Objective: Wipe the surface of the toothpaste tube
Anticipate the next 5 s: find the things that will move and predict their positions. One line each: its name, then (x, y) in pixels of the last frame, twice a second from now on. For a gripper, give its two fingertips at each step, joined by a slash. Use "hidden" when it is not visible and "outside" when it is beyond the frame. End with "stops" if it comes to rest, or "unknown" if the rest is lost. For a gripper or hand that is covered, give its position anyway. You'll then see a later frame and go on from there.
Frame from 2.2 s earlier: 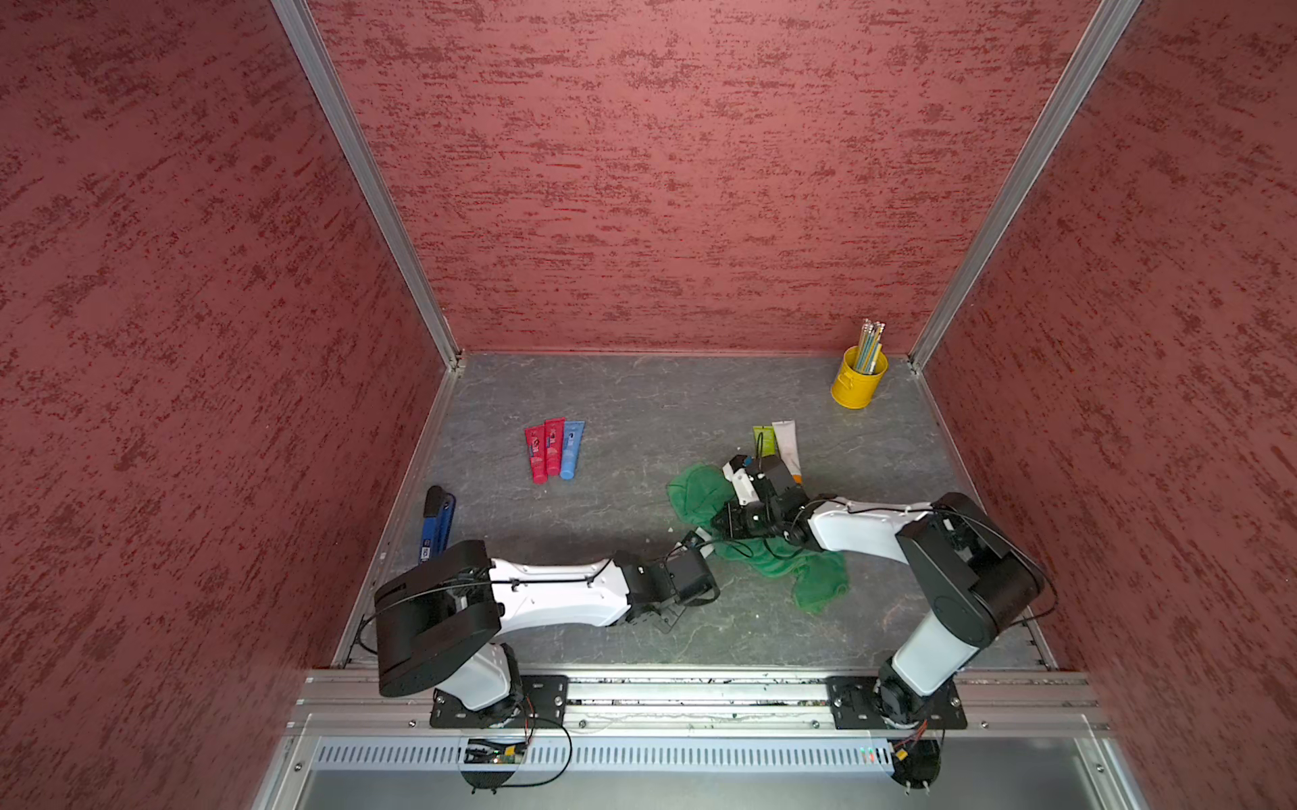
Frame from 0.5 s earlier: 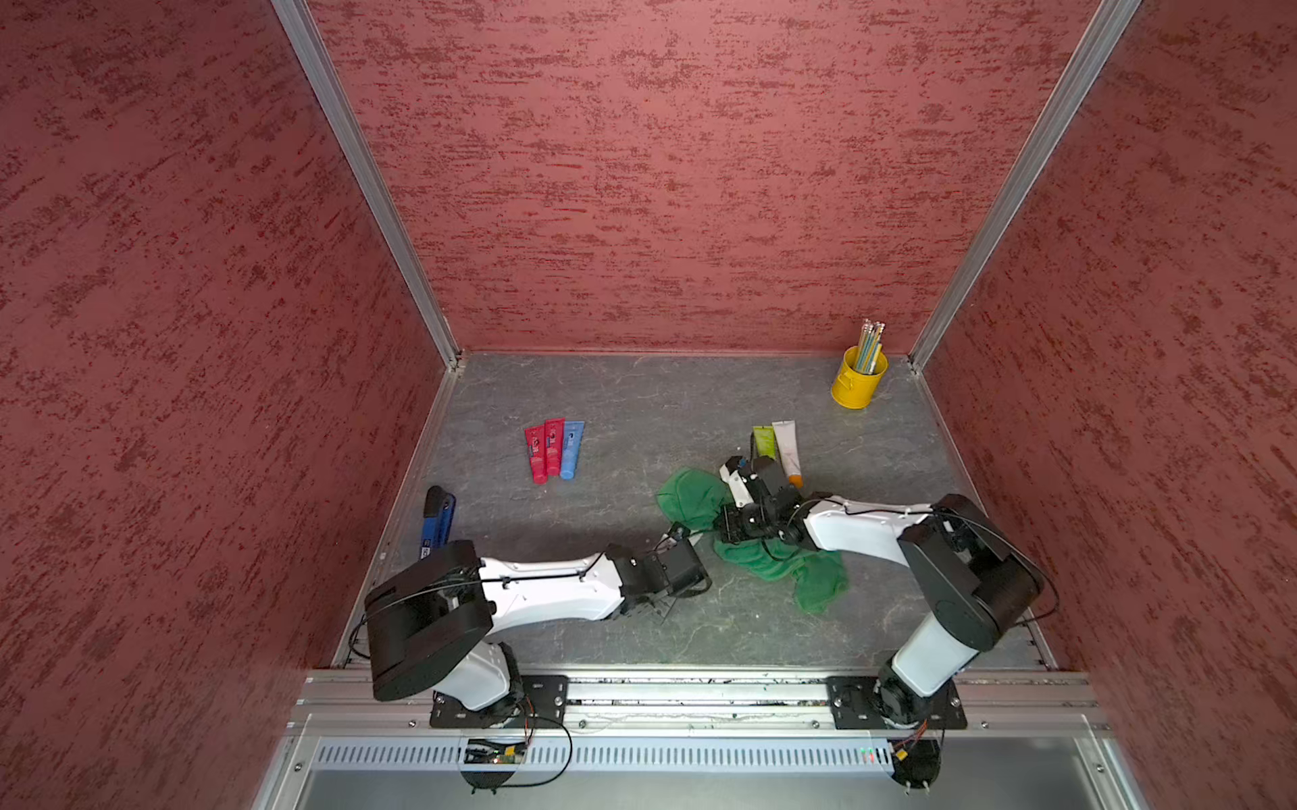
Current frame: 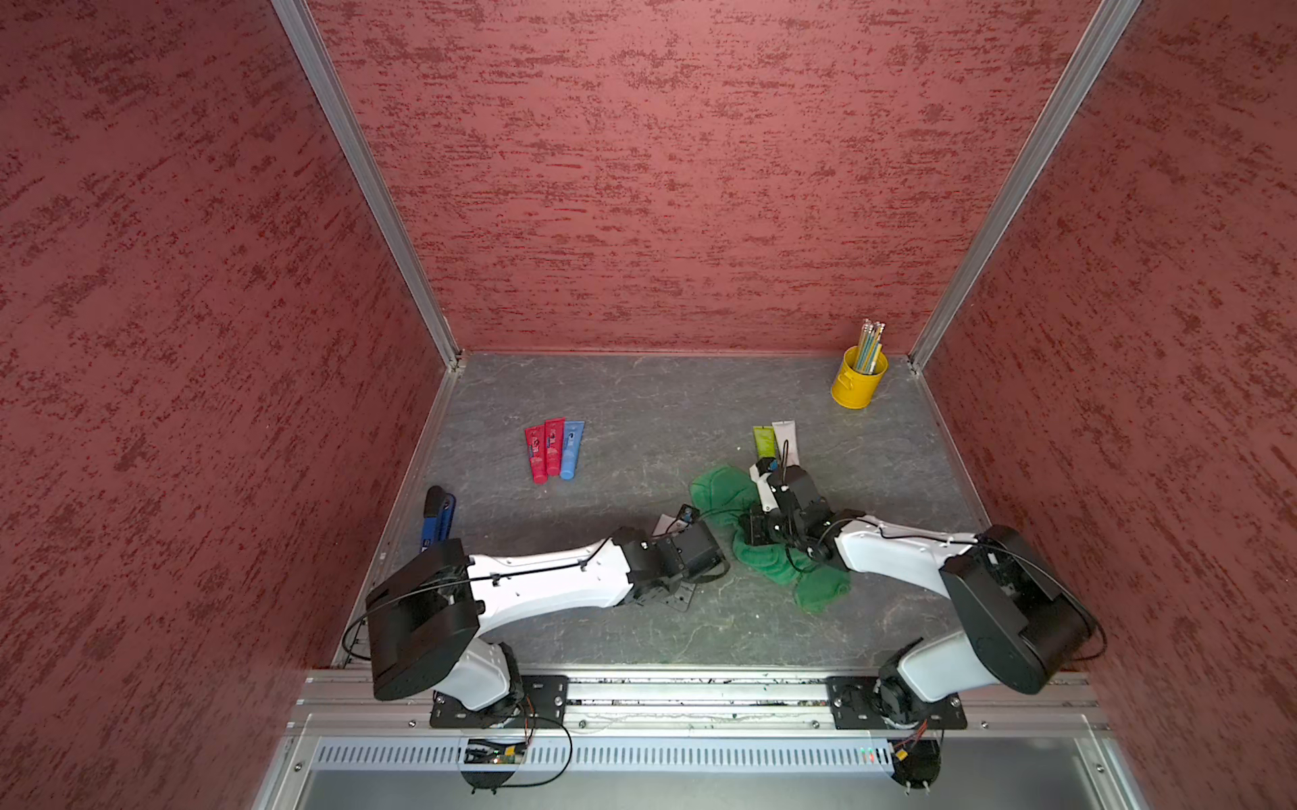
white toothpaste tube with red cap: (657, 555) (657, 555) (657, 555) (661, 558) (672, 566) (683, 571) (690, 572) (697, 573) (646, 545) (634, 524) hidden
robot's left gripper: (657, 572)/(684, 585) (639, 526)/(660, 526) (642, 548)/(654, 546) (644, 559)/(654, 559) (661, 568)/(661, 568) (646, 570)/(663, 571) (666, 575)/(685, 575) (689, 582)/(695, 583) (636, 550)/(640, 552) (603, 517)/(606, 519) (623, 525)/(628, 529)

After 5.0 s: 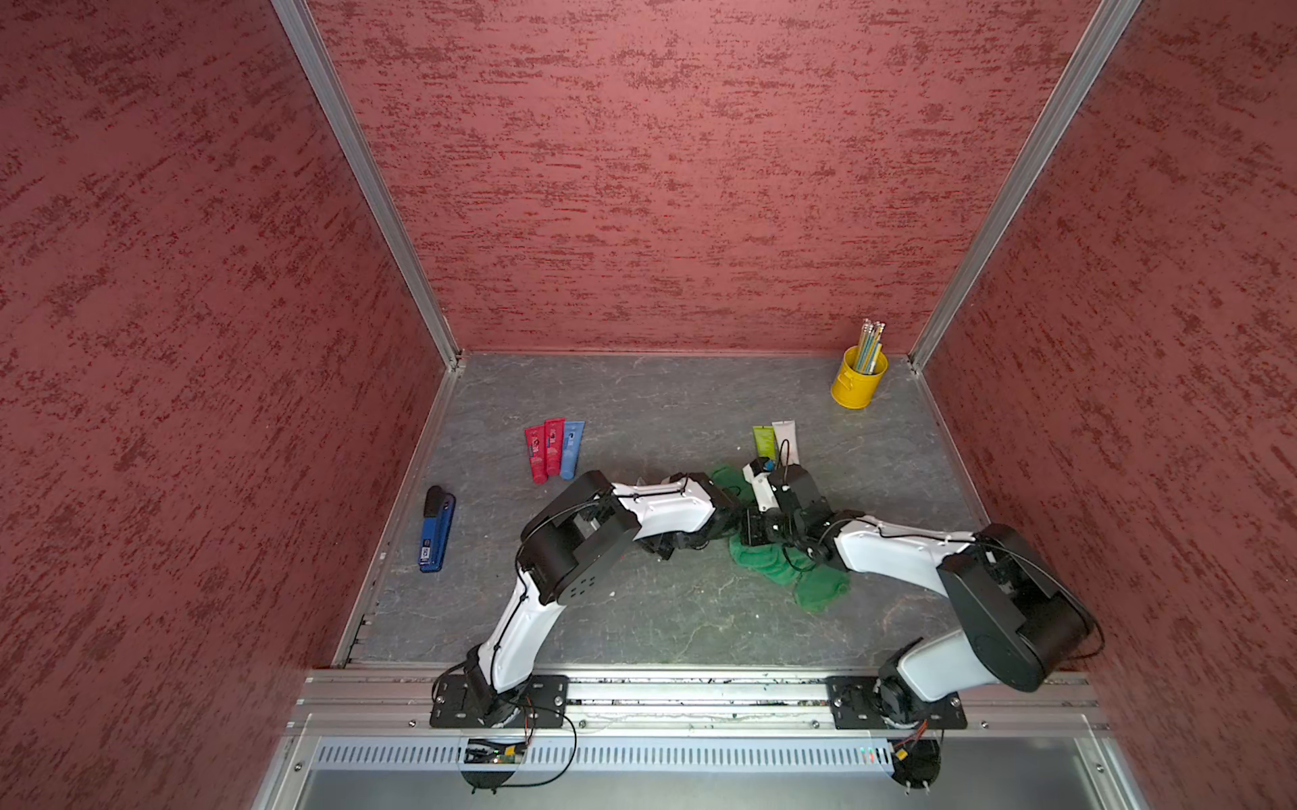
green cloth: (770, 539) (770, 539) (773, 539) (776, 540) (776, 536) (768, 533) (760, 540) (756, 541) (747, 548) stops
white toothpaste tube with red cap: hidden (663, 541) (656, 537) (649, 533) (653, 538) (667, 556) (666, 568) (665, 569) hidden (667, 567) (667, 567)
robot's left gripper: (623, 525)/(628, 529) (635, 524)/(650, 532) (613, 547)/(640, 550) (626, 560)/(645, 564) (630, 564)/(641, 567) (652, 585)/(663, 591) stops
robot's right gripper: (734, 520)/(735, 520) (734, 520)/(735, 520) (734, 521)/(735, 520) (736, 516)/(737, 516) (741, 490)/(741, 490) (718, 462)/(719, 462) (709, 537)/(709, 537) (697, 531)/(698, 530) (667, 545)/(668, 545) (685, 533)/(686, 533) (676, 538)/(676, 538)

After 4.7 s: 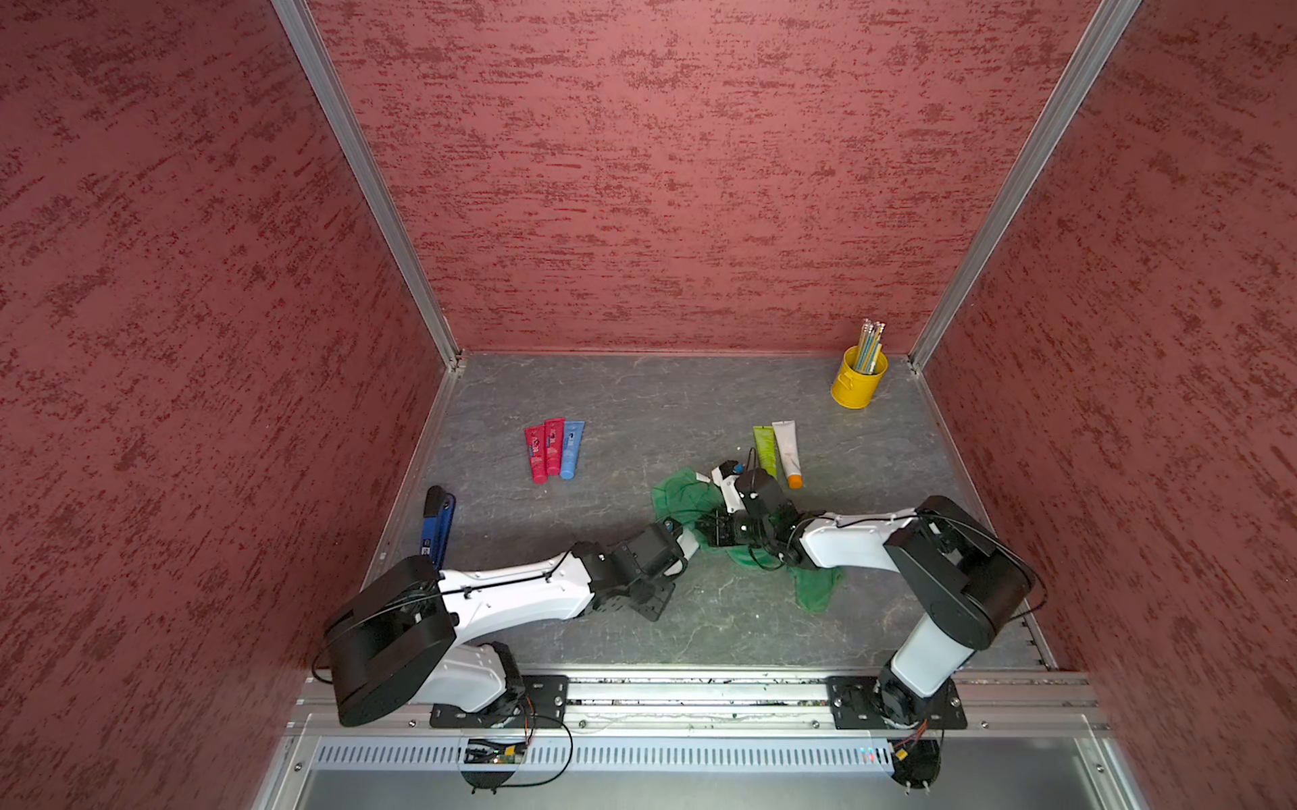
white toothpaste tube with red cap: (667, 567) (667, 567) (667, 567) (659, 561) (650, 526) (676, 474) (726, 461) (740, 460) stops
robot's left gripper: (652, 585)/(662, 592) (648, 591)/(658, 598) (654, 586)/(664, 593) (648, 592)/(658, 598) (618, 546)/(629, 548) (668, 481)/(679, 482) (717, 477)/(728, 478) (719, 471)/(739, 473) (730, 432)/(750, 433) (729, 452)/(749, 453) (734, 455)/(755, 456)
robot's right gripper: (699, 524)/(700, 524) (656, 563)/(656, 563) (693, 524)/(694, 523) (670, 556)/(670, 556) (724, 536)/(725, 536) (704, 555)/(705, 555) (698, 561)/(698, 561) (698, 563)/(698, 563) (687, 544)/(688, 544) stops

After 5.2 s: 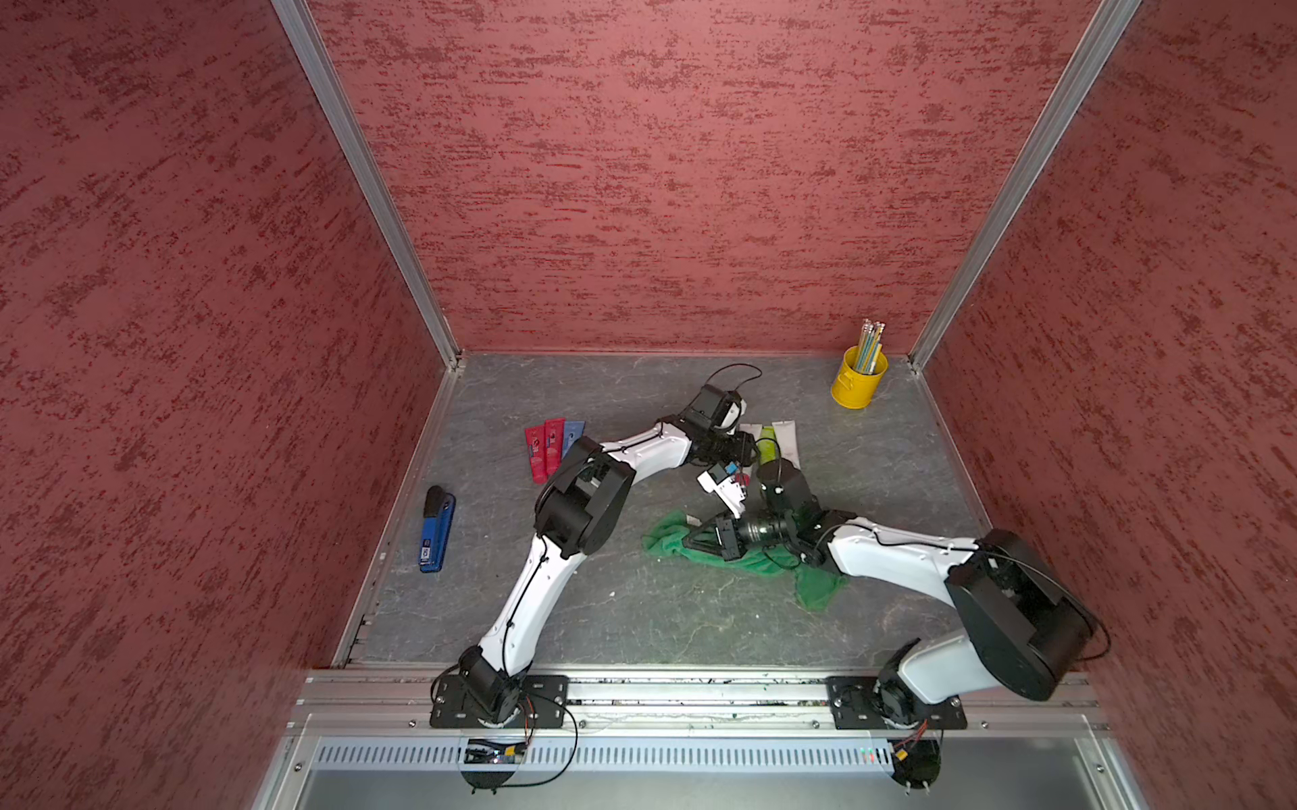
green cloth: (746, 555) (746, 555) (746, 555) (742, 555) (742, 555) (742, 555) (742, 555) (742, 555) (749, 555) (767, 546) (777, 539)
blue toothpaste tube: (571, 450) (571, 450) (571, 450) hidden (571, 450) (571, 450) hidden (584, 448) (610, 476) (663, 522) (685, 565)
robot's left gripper: (739, 455)/(760, 456) (746, 457)/(766, 459) (724, 460)/(745, 461) (623, 436)/(645, 436) (556, 460)/(576, 458) (556, 479)/(573, 477) (567, 474)/(586, 472) (573, 467)/(592, 465) (595, 487)/(606, 487) (660, 555)/(671, 561) (661, 584)/(675, 595)
robot's right gripper: (684, 541)/(684, 541) (684, 541)/(684, 541) (684, 542)/(684, 542) (686, 544)/(686, 543) (689, 540)/(689, 540) (690, 540)/(690, 540) (690, 541)/(690, 541) (690, 542)/(690, 542) (711, 529)/(712, 529) (738, 497)/(739, 498) (727, 486)/(727, 486)

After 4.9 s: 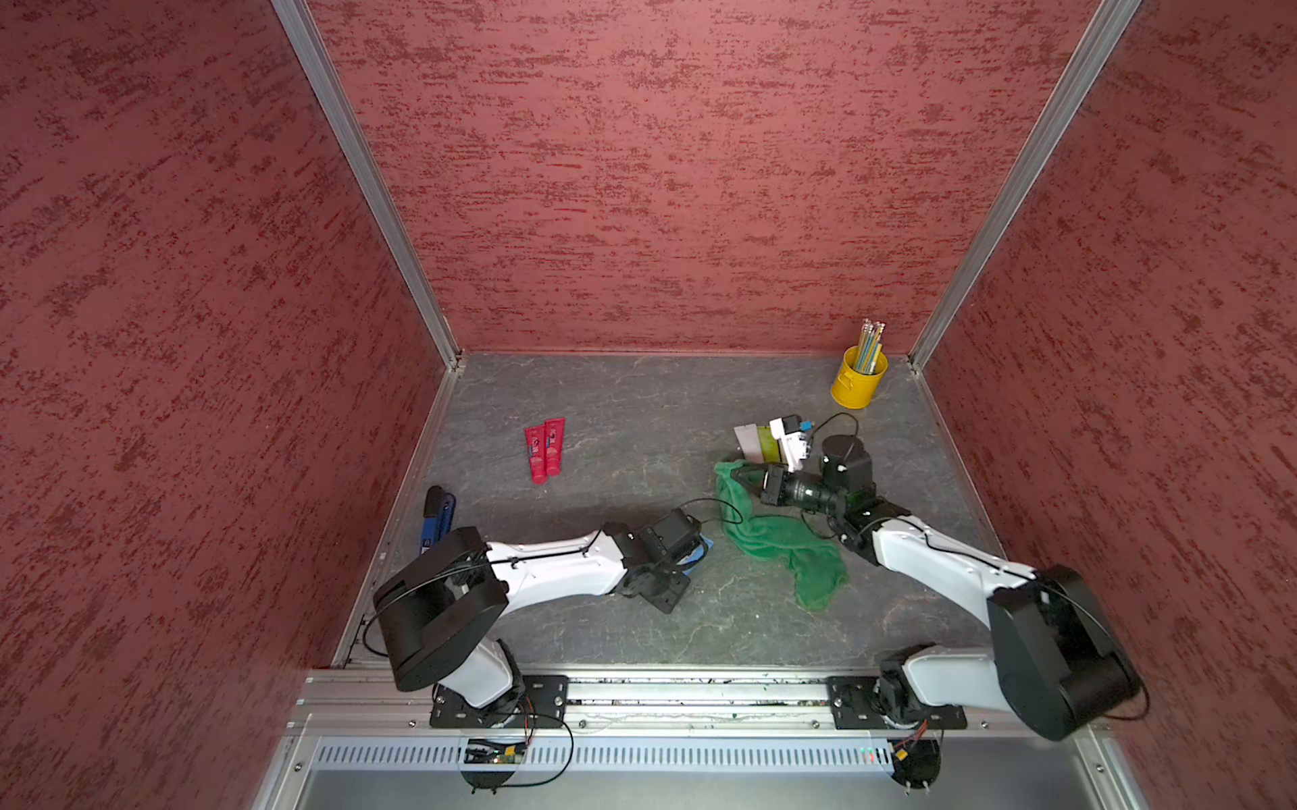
green cloth: (780, 539) (757, 539) (746, 547) stops
robot's right gripper: (734, 471)/(734, 471) (702, 533)/(703, 533) (678, 560)/(678, 560) (698, 537)/(699, 537) (681, 553)/(682, 553) (710, 534)/(711, 534) (692, 552)/(692, 552) (687, 560)/(687, 560) (695, 537)/(696, 537) (673, 565)/(674, 565) (700, 532)/(701, 532)

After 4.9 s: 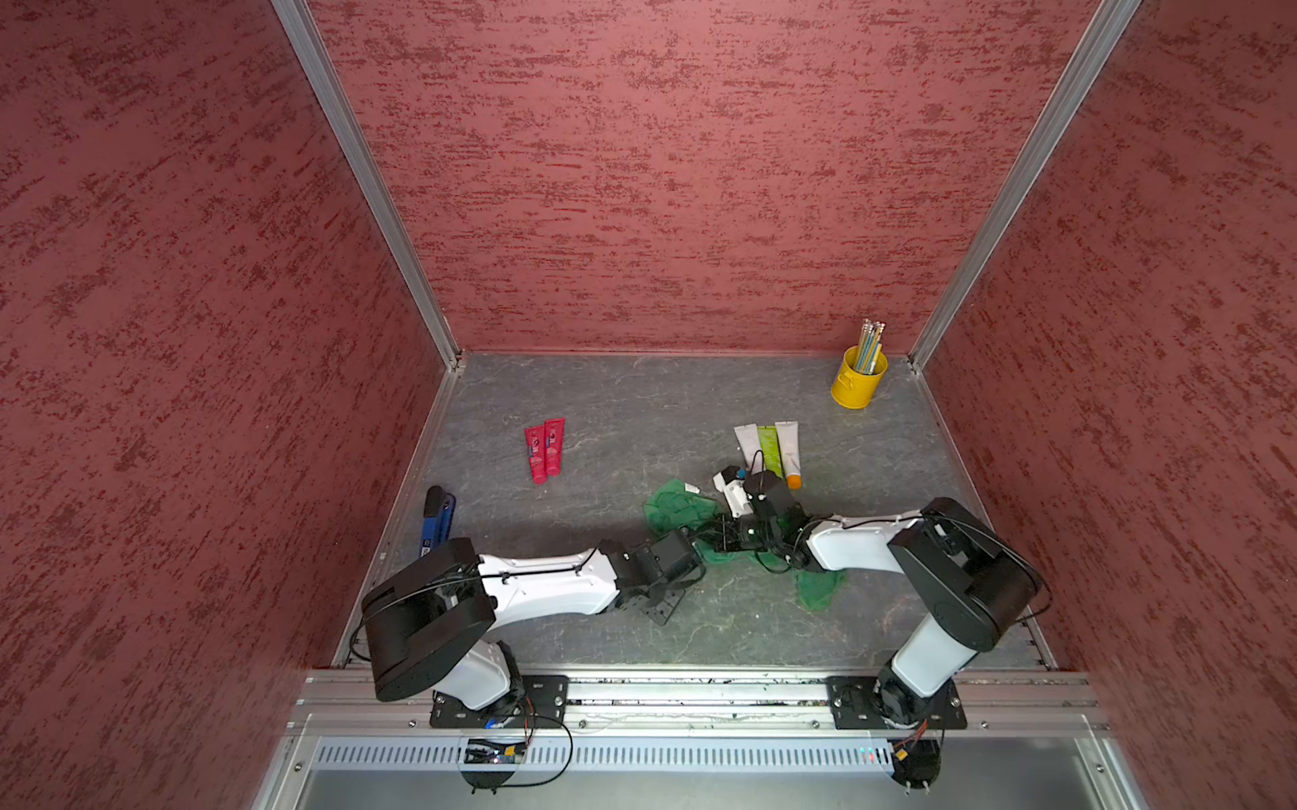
blue toothpaste tube: hidden hidden (663, 549) hidden (648, 551) (648, 551) (653, 551) (645, 545) (632, 538) hidden hidden
robot's left gripper: (656, 588)/(667, 597) (654, 589)/(665, 598) (644, 577)/(655, 584) (639, 565)/(665, 575) (631, 547)/(651, 546) (636, 562)/(648, 558) (644, 559)/(657, 556) (652, 551)/(656, 550) (615, 523)/(619, 524) (620, 538)/(633, 545) (613, 537)/(640, 542)
robot's right gripper: (699, 532)/(700, 532) (680, 562)/(681, 561) (707, 506)/(707, 506) (724, 508)/(725, 508) (724, 505)/(725, 505) (722, 506)/(723, 506) (721, 507)/(722, 507) (720, 508)/(721, 508) (723, 508)/(724, 508) stops

